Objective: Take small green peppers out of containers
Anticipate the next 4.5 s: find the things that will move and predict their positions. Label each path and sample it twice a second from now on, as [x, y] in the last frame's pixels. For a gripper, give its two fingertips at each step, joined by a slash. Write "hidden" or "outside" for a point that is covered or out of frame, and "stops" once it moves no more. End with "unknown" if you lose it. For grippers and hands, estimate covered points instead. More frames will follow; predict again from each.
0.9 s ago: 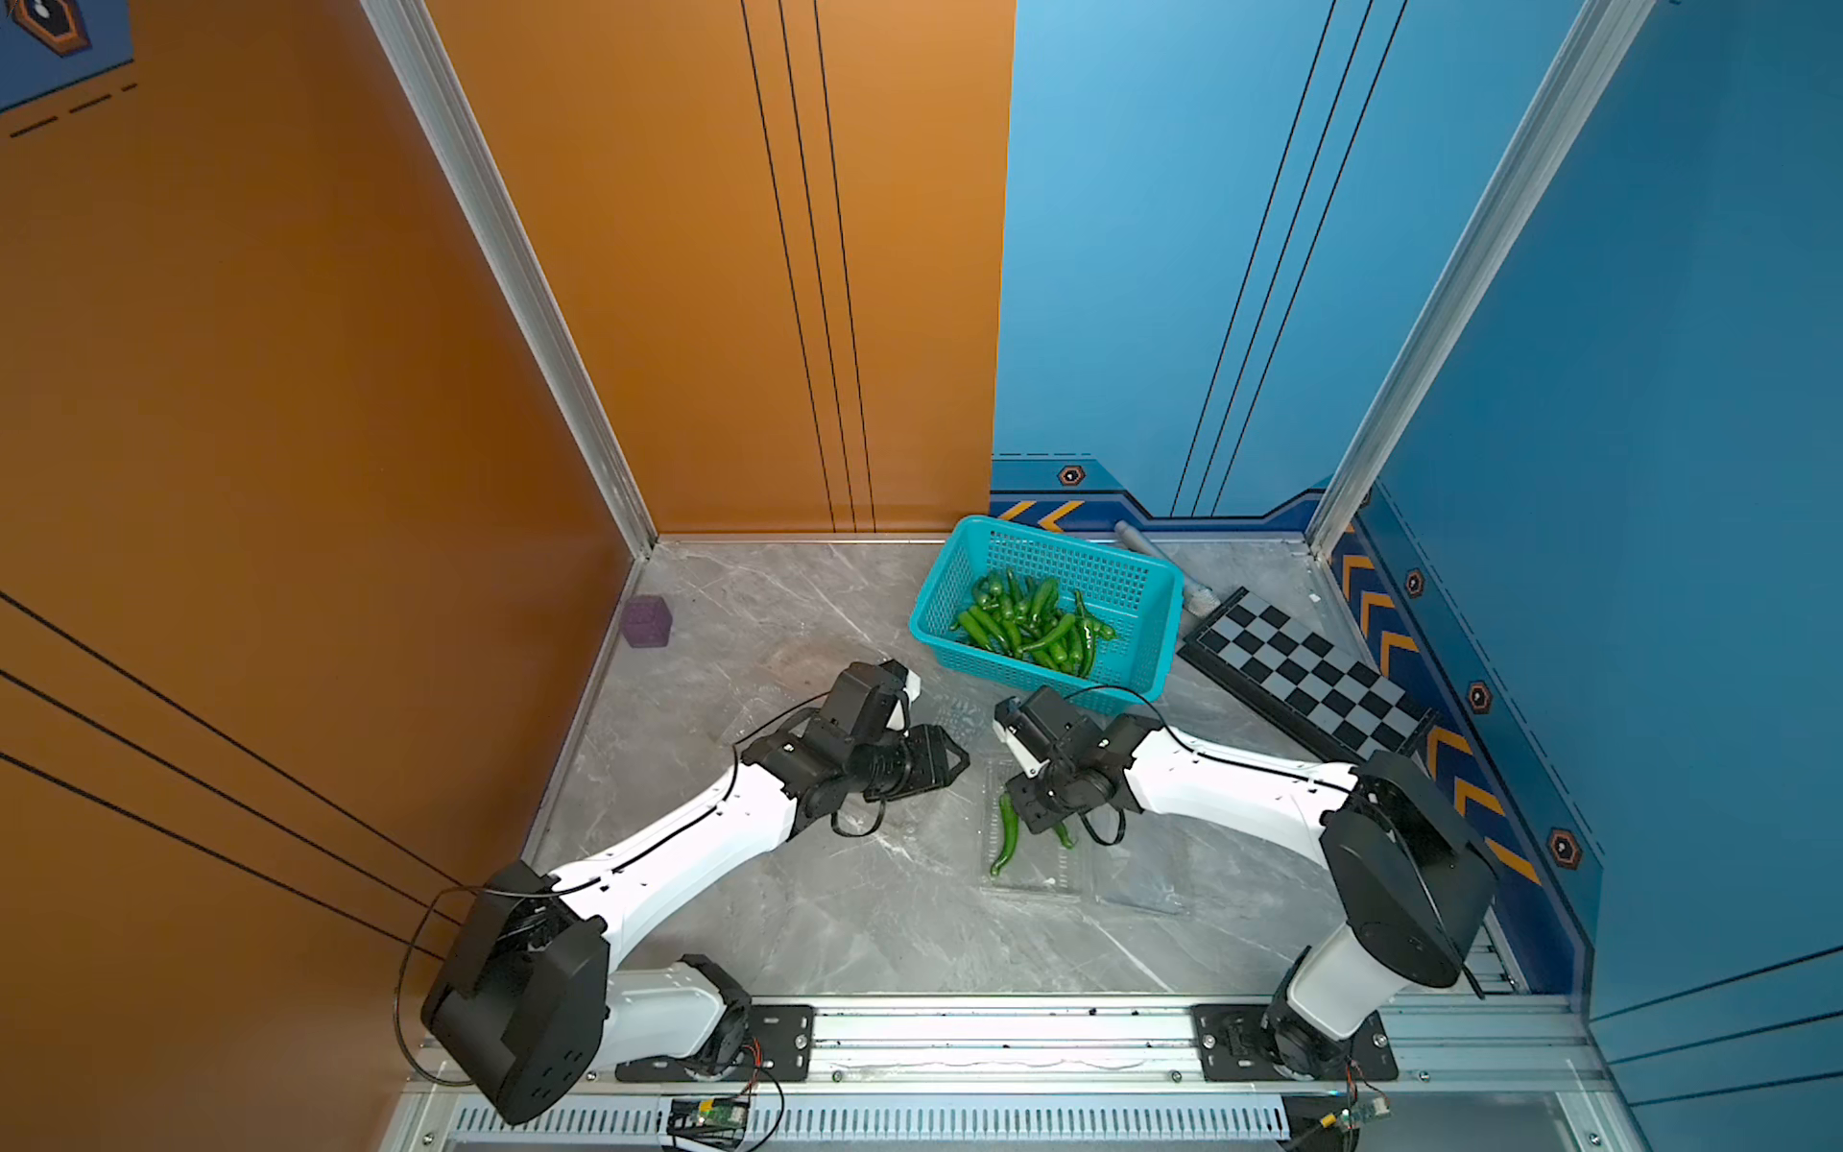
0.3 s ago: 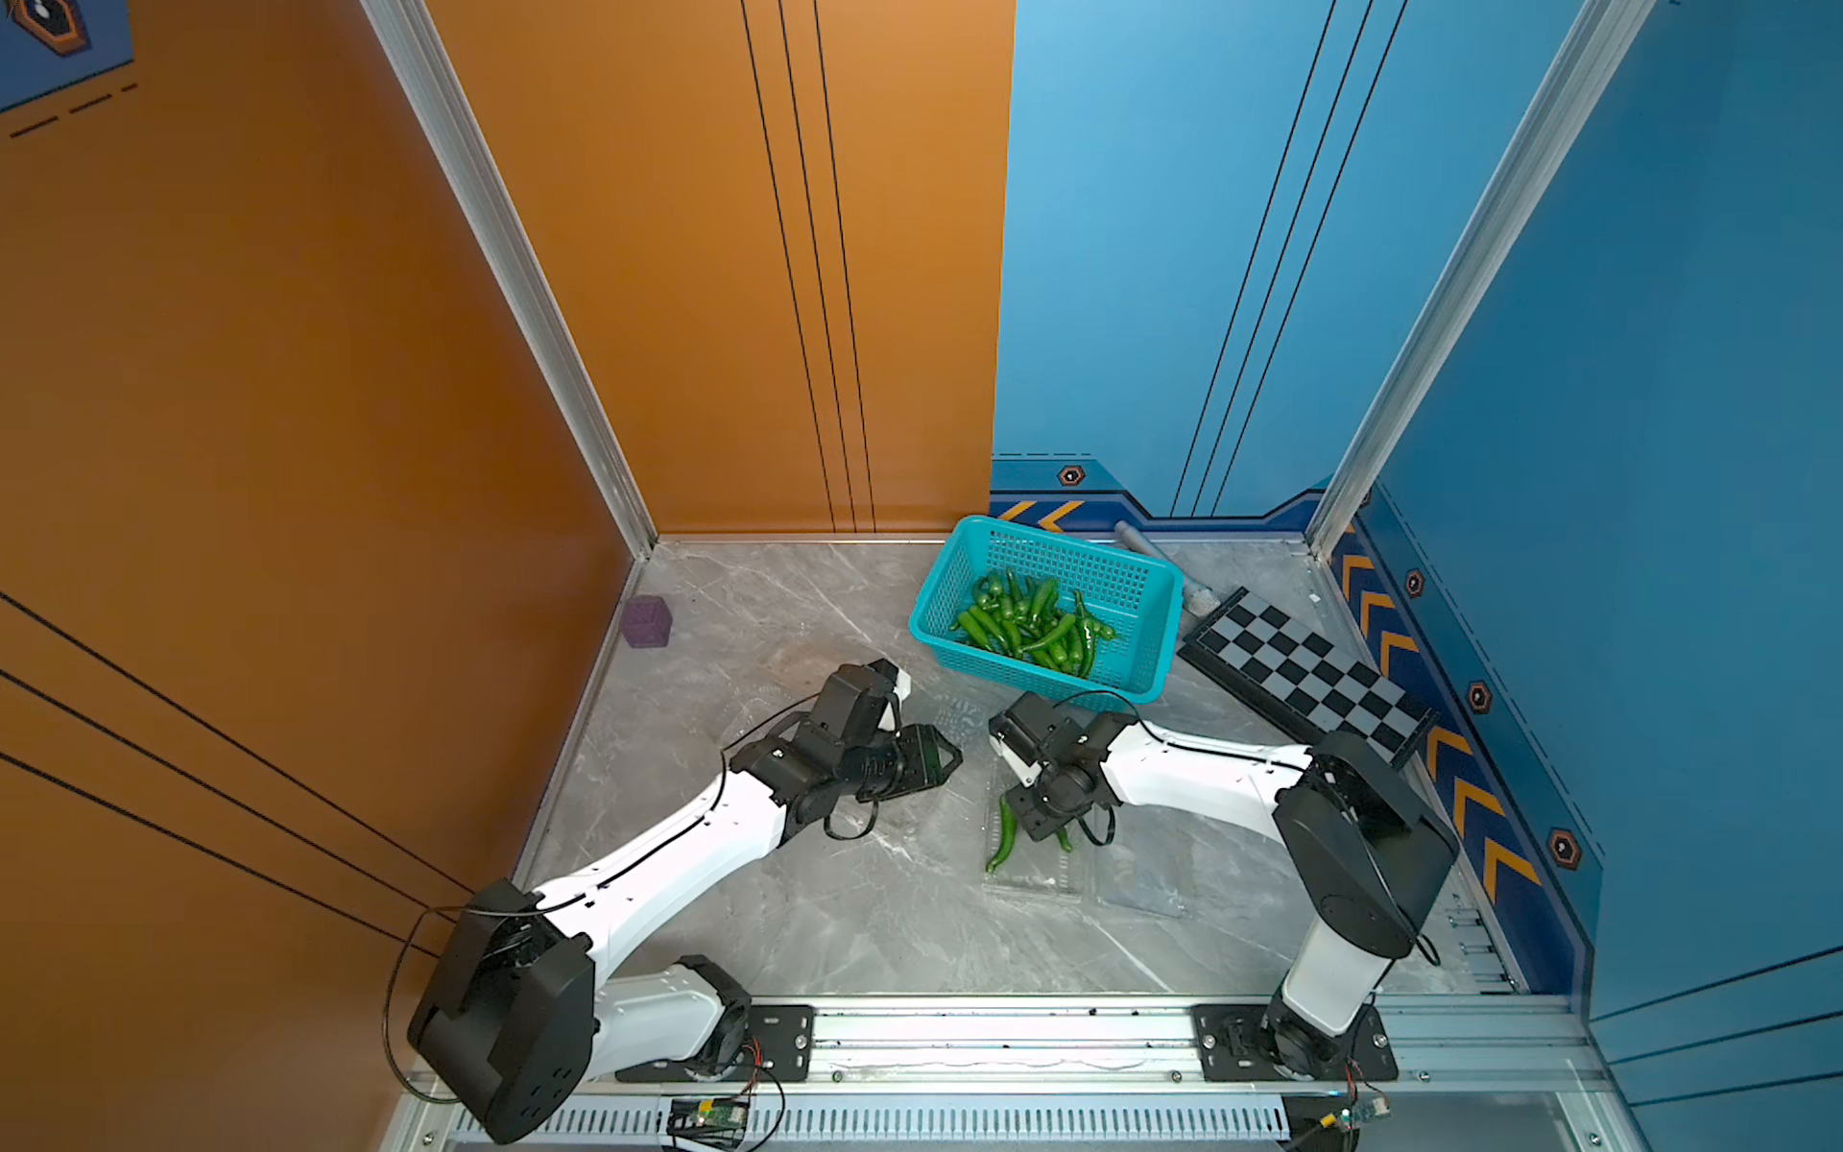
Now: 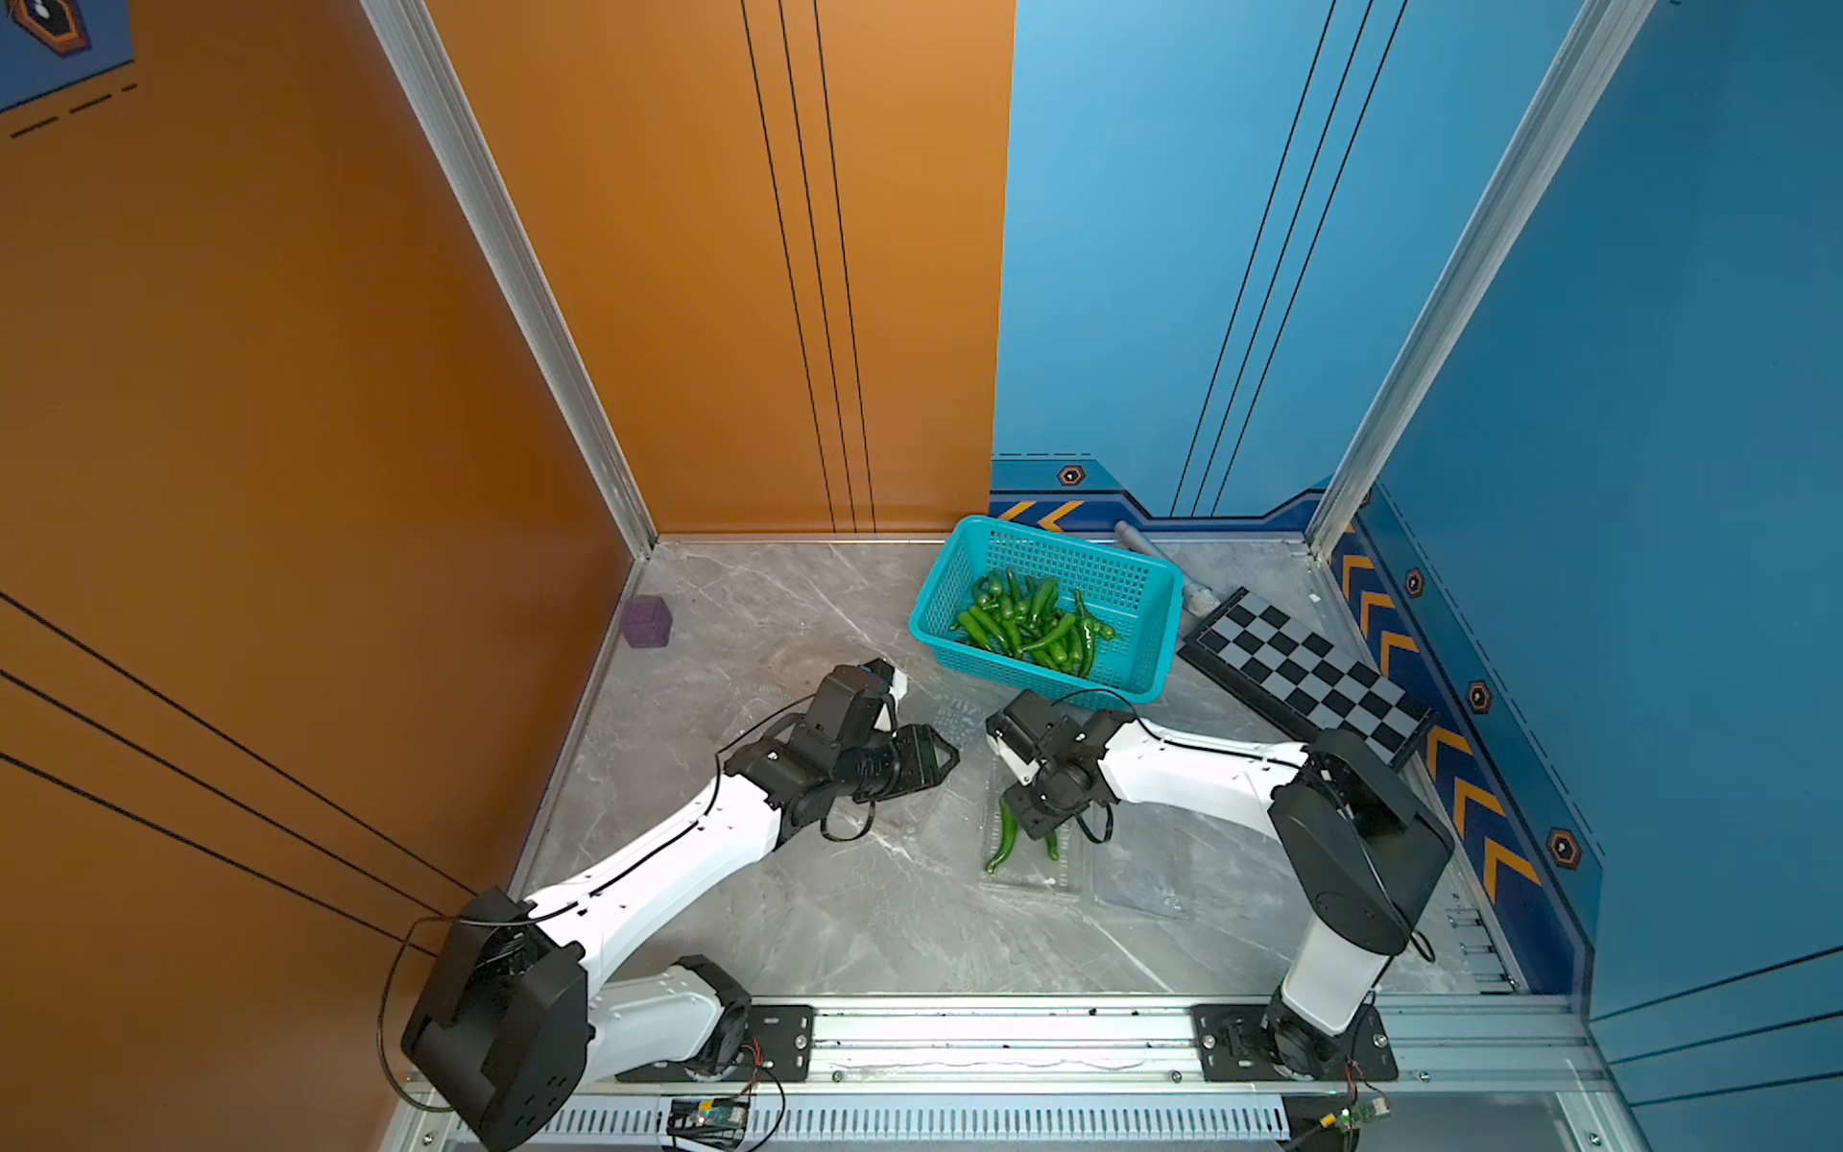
curved green pepper: [1005, 832] [1002, 801] [1057, 674] [1059, 624] stops
slim green pepper: [1051, 827] [1051, 804] [1091, 711] [1088, 639] stops
robot's left gripper: [928, 765]/[957, 757] [921, 763]/[951, 753] [916, 745]/[956, 736] [913, 707]/[969, 701] [903, 690]/[967, 686] [874, 673]/[943, 675] [815, 658]/[891, 668] [749, 690]/[825, 698] [706, 708]/[780, 704] [719, 706]/[790, 702]
robot's right gripper: [1027, 815]/[1038, 808] [1028, 785]/[1038, 778] [1077, 689]/[1087, 686] [1083, 572]/[1092, 572] [1045, 593]/[1075, 596] [1061, 596]/[1122, 591] [1107, 682]/[1180, 665] [1150, 705]/[1228, 696] [1205, 699]/[1287, 702] [1196, 704]/[1270, 709]

